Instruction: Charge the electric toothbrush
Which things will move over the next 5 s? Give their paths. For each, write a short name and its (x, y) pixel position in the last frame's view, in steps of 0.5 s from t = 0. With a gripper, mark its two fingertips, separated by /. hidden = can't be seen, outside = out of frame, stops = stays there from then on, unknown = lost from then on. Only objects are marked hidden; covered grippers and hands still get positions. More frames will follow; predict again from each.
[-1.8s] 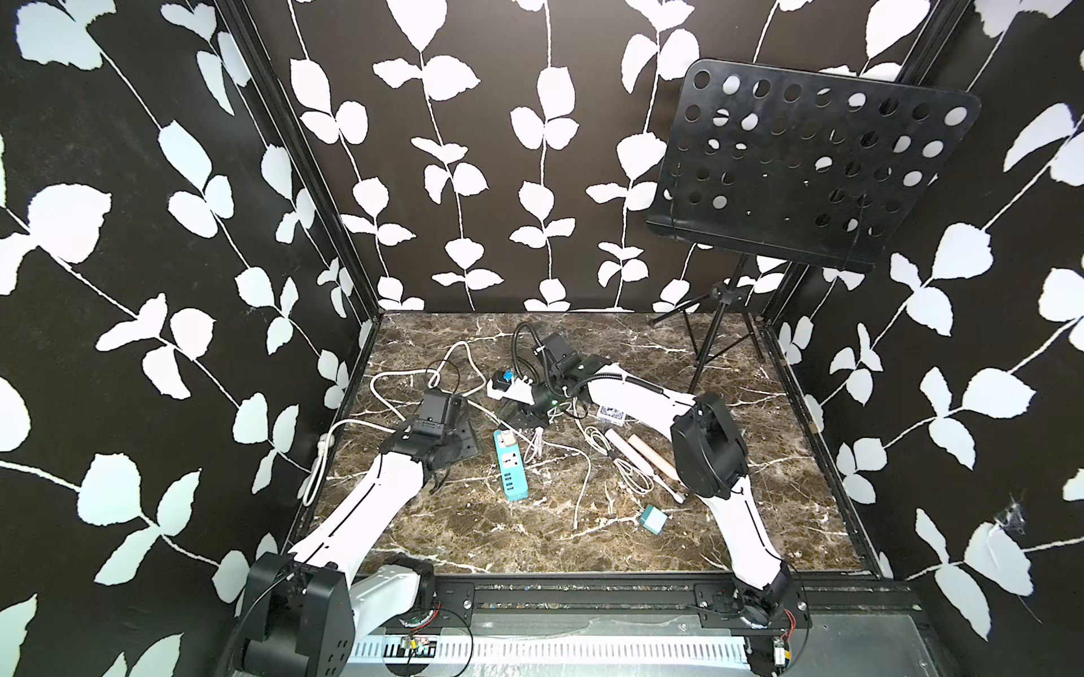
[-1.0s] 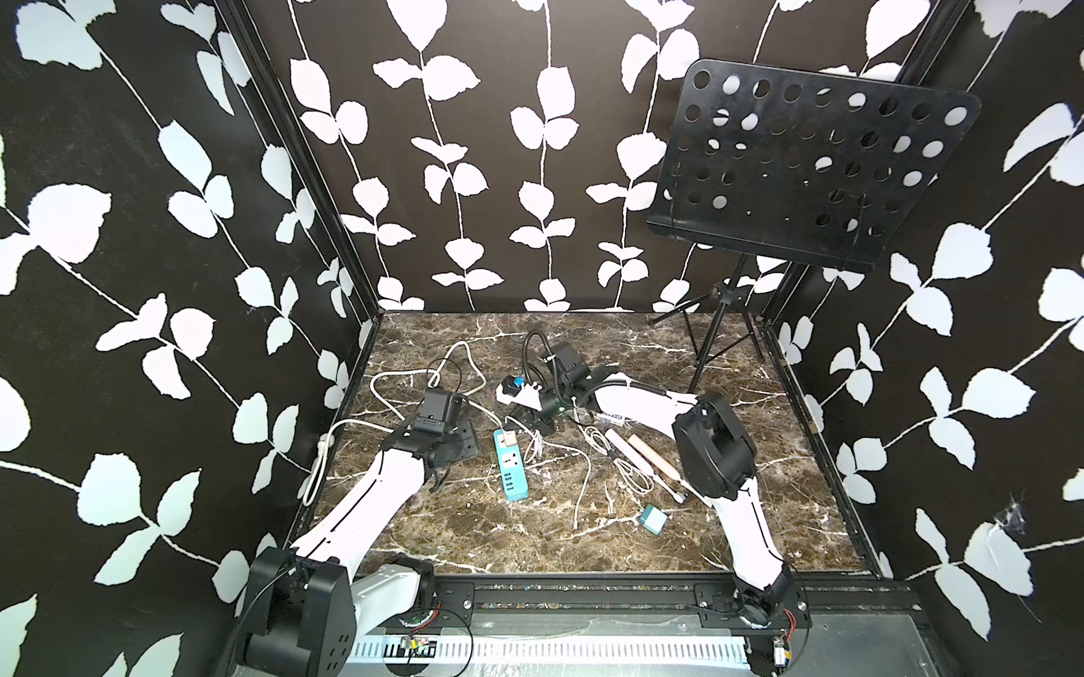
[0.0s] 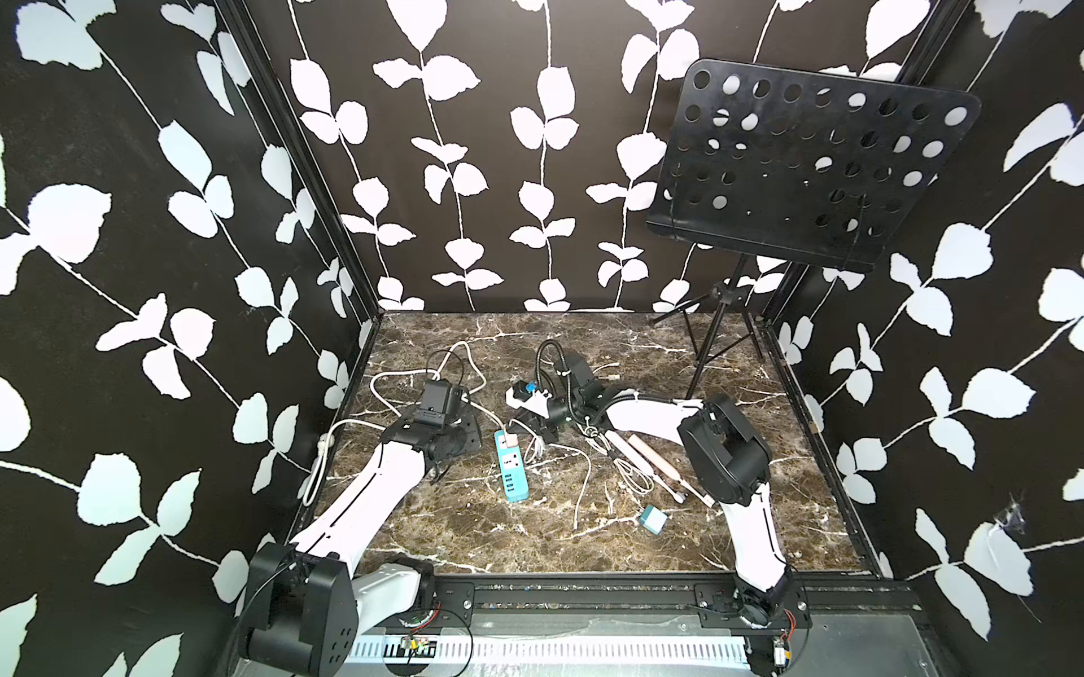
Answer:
left gripper: (479, 445)/(473, 450) (479, 445)/(473, 450) (480, 440)/(473, 445) (485, 428)/(478, 435) (494, 435)/(486, 442) (491, 445)/(483, 451) (491, 447)/(483, 453) (539, 444)/(532, 450) (604, 441)/(599, 448) (626, 440)/(622, 447) (620, 439)/(617, 446)
right gripper: (510, 423)/(520, 432) (512, 424)/(522, 433) (529, 428)/(539, 439) (565, 434)/(575, 445) (562, 496)/(573, 503) (560, 524)/(571, 529) (565, 527)/(577, 531) (598, 493)/(607, 498) (632, 456)/(638, 464) (636, 451)/(641, 458) (633, 433)/(637, 439)

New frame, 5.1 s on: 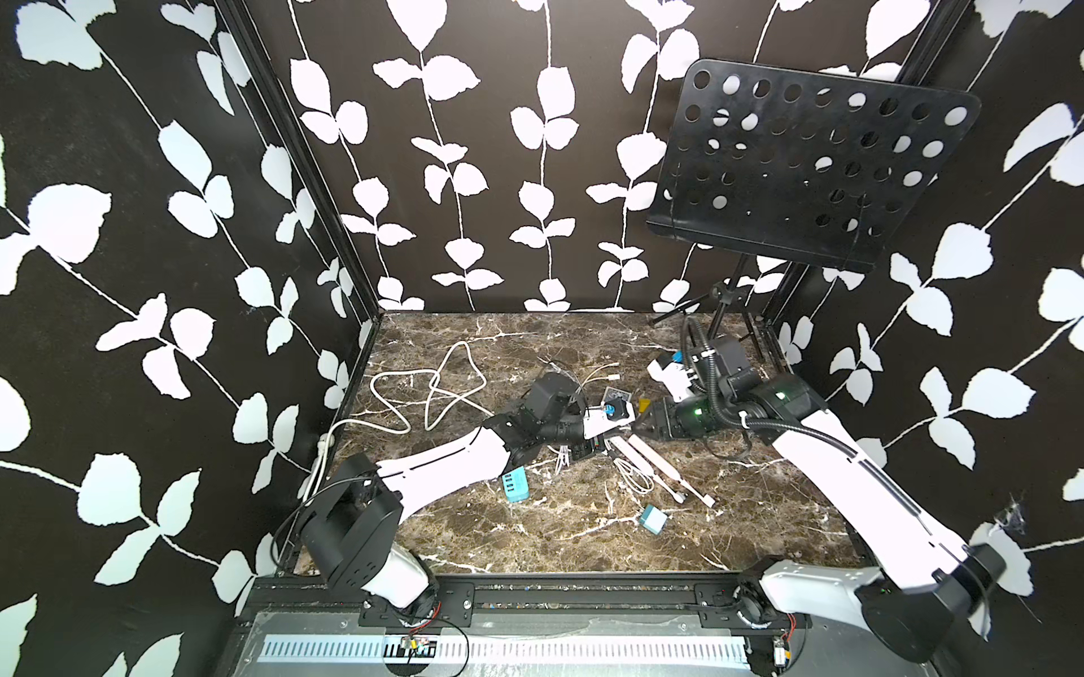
left gripper: (616, 438)/(613, 445) (603, 440)/(598, 447) (594, 442)/(589, 449) (596, 440)/(591, 447) (607, 428)/(603, 435) (618, 415)/(616, 422) (608, 410)/(607, 416) (593, 419)/(590, 424) stops
right gripper: (632, 425)/(635, 432) (620, 410)/(622, 417) (611, 402)/(613, 408) (606, 403)/(609, 410) (607, 401)/(612, 413) (608, 400)/(616, 416) (617, 396)/(623, 415) (640, 425)/(649, 439) (652, 462)/(666, 457) (657, 474)/(673, 465) (659, 472)/(674, 463)

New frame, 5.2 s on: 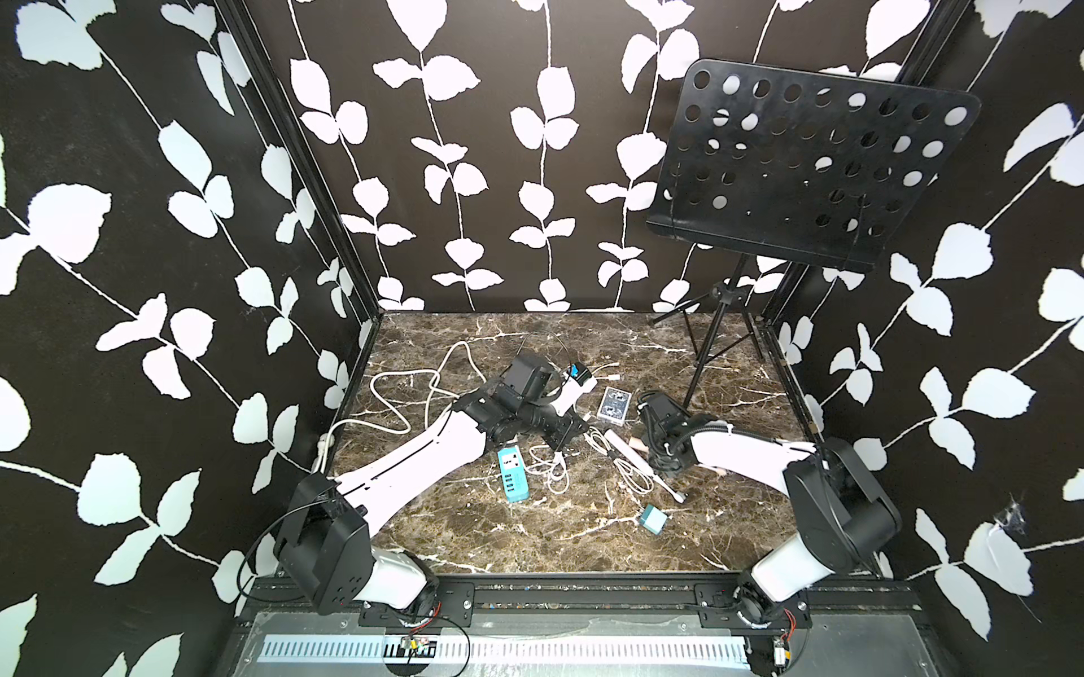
pink electric toothbrush: (674, 457) (693, 449) (689, 442) (681, 422) (661, 371) (652, 344) (652, 329) (655, 324) (657, 319) (660, 313) (659, 309)
white charging cable: (552, 464) (552, 464) (552, 464) (553, 463) (569, 458) (581, 460) (586, 462) stops
left gripper: (589, 425)/(586, 430) (589, 425)/(586, 430) (589, 425)/(586, 430) (597, 423)/(594, 428) (618, 412)/(616, 418) (631, 406)/(631, 411) (636, 400)/(636, 405) (634, 397)/(634, 402) (638, 393)/(638, 398) (640, 389)/(640, 394) (640, 385)/(640, 390)
right gripper: (657, 464)/(671, 455) (671, 460)/(679, 450) (666, 457)/(674, 447) (661, 434)/(669, 434) (645, 389)/(652, 392) (637, 364)/(644, 367) (636, 349)/(643, 352) (637, 346)/(644, 349) (638, 343)/(645, 346) (640, 339)/(647, 343) (641, 334)/(647, 337)

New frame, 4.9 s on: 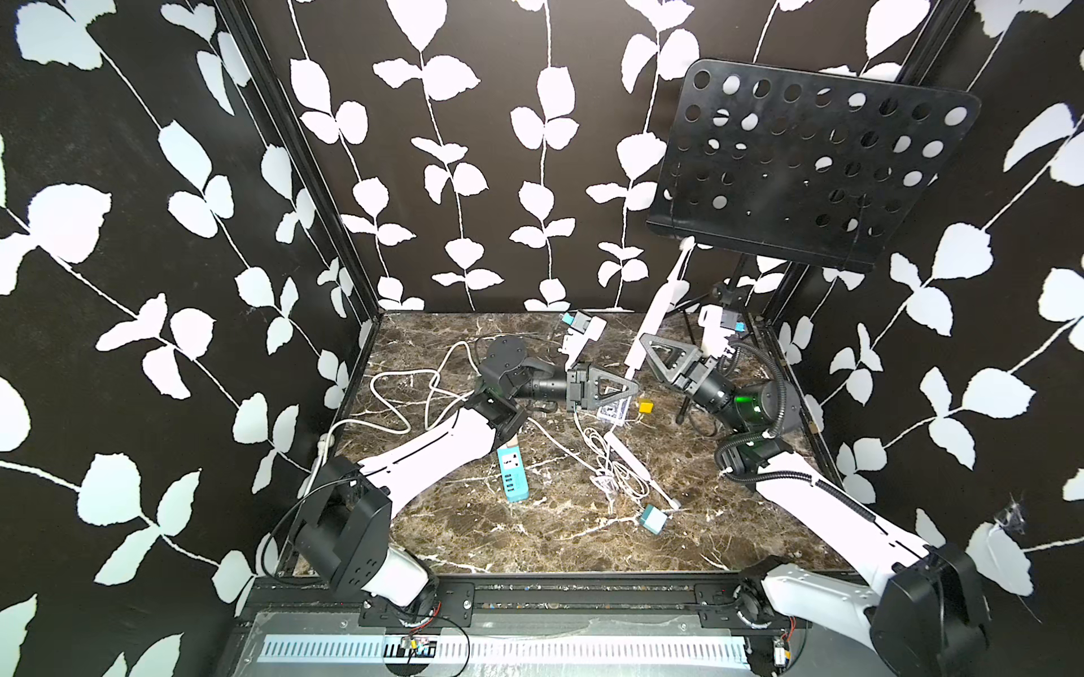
pink electric toothbrush: (659, 310) (661, 305) (661, 301) (657, 298) (666, 293) (669, 296) (648, 306) (613, 317) (578, 327) (559, 344) (557, 361)
white charging cable: (593, 460) (594, 459) (594, 459) (594, 459) (596, 460) (594, 463) (588, 467) (580, 469) (572, 471) (569, 477) (570, 484)
left gripper: (640, 386)/(640, 391) (637, 381)/(637, 386) (639, 377)/(639, 383) (639, 377)/(639, 383) (642, 379)/(642, 384) (645, 384)/(644, 389) (624, 384)/(621, 391) (587, 379)/(584, 387) (551, 373)/(547, 384) (530, 372)/(525, 384) (525, 374)/(520, 387)
right gripper: (640, 335)/(647, 338) (642, 330)/(649, 333) (642, 327)/(649, 330) (642, 327)/(649, 330) (647, 329)/(654, 332) (647, 337)/(653, 341) (627, 343)/(634, 347) (596, 345)/(603, 350) (565, 348)/(573, 353) (548, 361)/(558, 366) (546, 377)/(558, 380)

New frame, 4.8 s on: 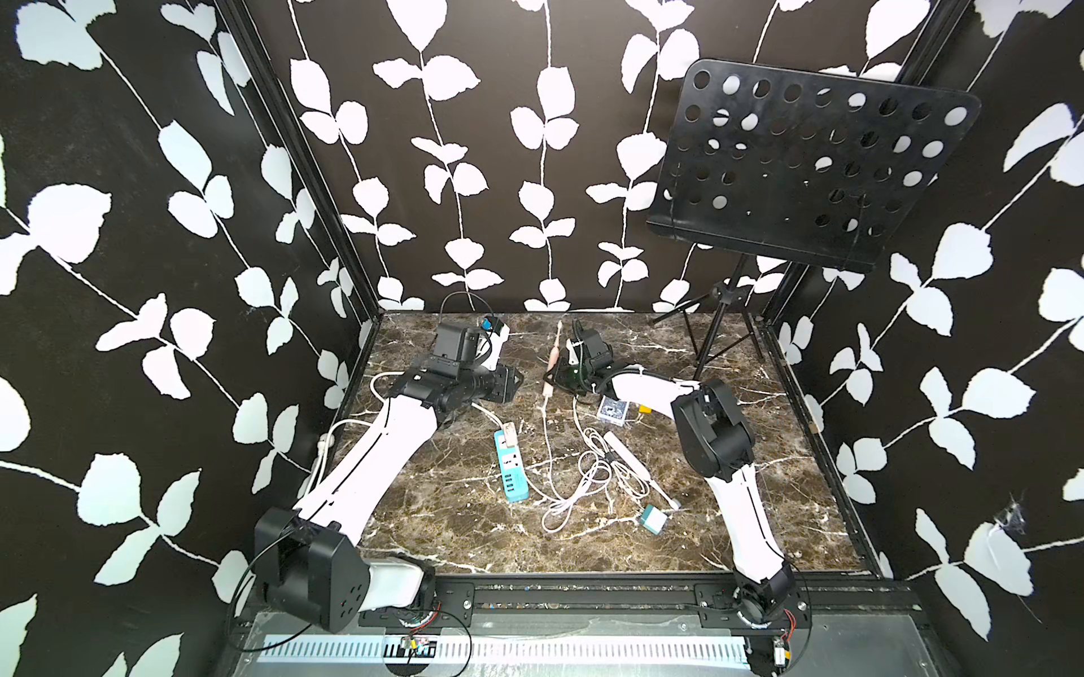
left gripper: (523, 372)/(518, 386) (527, 376)/(522, 389) (546, 393)/(539, 408) (578, 433)/(571, 447) stops
right gripper: (544, 374)/(556, 377) (550, 381)/(562, 384) (585, 399)/(595, 408) (619, 501)/(636, 506) (634, 522)/(656, 519) (636, 530)/(659, 525) (625, 531)/(647, 528) (626, 529)/(649, 526) (625, 524)/(648, 522) (629, 523)/(649, 519) (628, 510)/(646, 504)

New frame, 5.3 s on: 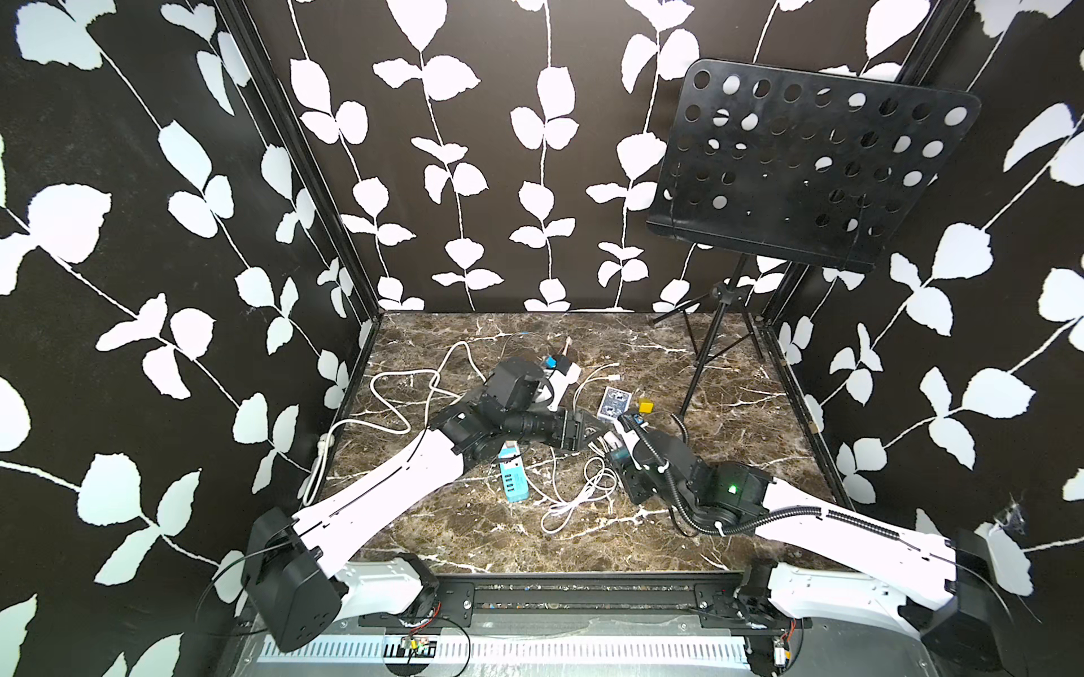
teal charger cube: (620, 457) (604, 438) (600, 433) (598, 413) (590, 376) (596, 369) (603, 366) (584, 375) (545, 405) (493, 449) (506, 450)
left gripper: (606, 425)/(601, 442) (609, 430)/(603, 446) (608, 425)/(601, 442) (602, 402)/(599, 416) (591, 365)/(593, 376) (596, 361)/(598, 371) (600, 359)/(601, 369) (558, 372)/(558, 387) (513, 409)/(508, 422) (466, 462)/(454, 469) (483, 471)/(471, 477)
right gripper: (610, 460)/(627, 450) (596, 441)/(611, 431) (592, 440)/(608, 430) (593, 432)/(609, 423) (595, 397)/(608, 393) (592, 380)/(605, 376) (598, 369)/(611, 367) (580, 380)/(591, 373) (541, 411)/(551, 400) (488, 455)/(498, 442) (501, 459)/(512, 445)

